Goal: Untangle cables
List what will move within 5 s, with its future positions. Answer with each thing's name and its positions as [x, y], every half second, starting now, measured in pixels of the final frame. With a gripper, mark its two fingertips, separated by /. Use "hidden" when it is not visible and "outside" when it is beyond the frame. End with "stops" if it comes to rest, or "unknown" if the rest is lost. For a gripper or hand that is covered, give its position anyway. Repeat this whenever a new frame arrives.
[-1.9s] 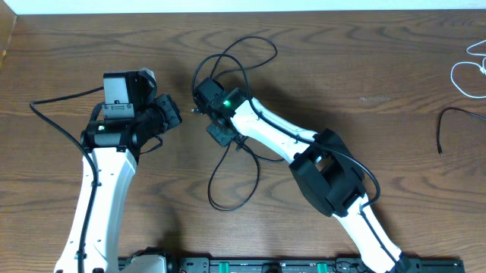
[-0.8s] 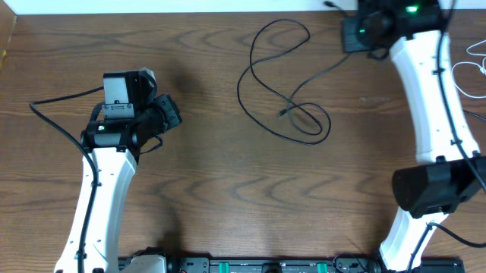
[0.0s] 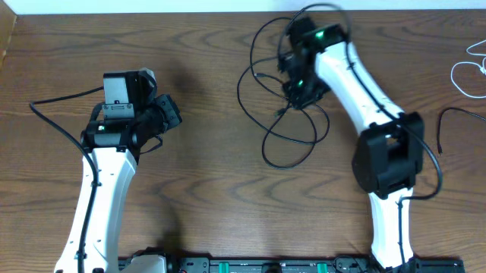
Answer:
long black cable: [281, 100] [281, 100] [281, 100] [276, 109] [271, 99] [336, 61] [391, 78] [403, 85] [398, 88] stops
robot's right gripper: [295, 109]/[299, 107] [279, 114]/[296, 104] [280, 118]/[295, 102] [289, 112]/[289, 112] [303, 84]/[303, 84] outside outside outside [432, 41]/[460, 53] [344, 56]/[368, 55] [340, 51]/[363, 48]

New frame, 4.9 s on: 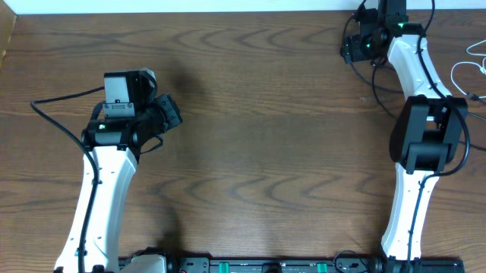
long black cable: [399, 91] [399, 91] [405, 92] [432, 103] [438, 107] stops
robot's left gripper: [174, 111]/[175, 110] [174, 109]/[175, 109] [174, 109]/[175, 108] [174, 108]/[175, 107] [174, 108]/[175, 107] [165, 118]/[186, 106] [161, 124]/[191, 107] stops
robot's right gripper: [341, 52]/[364, 48] [337, 57]/[351, 54] [355, 58]/[355, 58] [436, 30]/[436, 30] [423, 56]/[447, 62] [435, 22]/[477, 30] [403, 42]/[453, 39] [410, 81]/[468, 76] [411, 89]/[469, 85] [390, 105]/[446, 96] [365, 141]/[414, 130]

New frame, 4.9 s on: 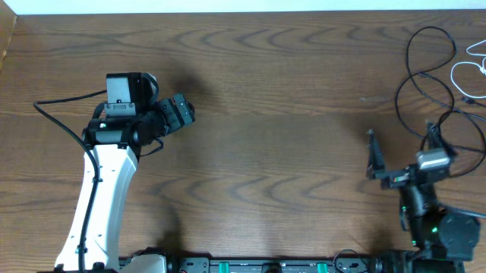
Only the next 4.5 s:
robot's left gripper: [161, 124]/[191, 107] [161, 124]/[191, 107] [161, 124]/[191, 107] [161, 124]/[191, 107] [143, 119]/[178, 105] [137, 137]/[177, 137] [146, 151]/[185, 151] [144, 155]/[183, 155] stops
robot's right gripper: [369, 137]/[420, 125] [353, 153]/[397, 141] [346, 160]/[387, 147] stops

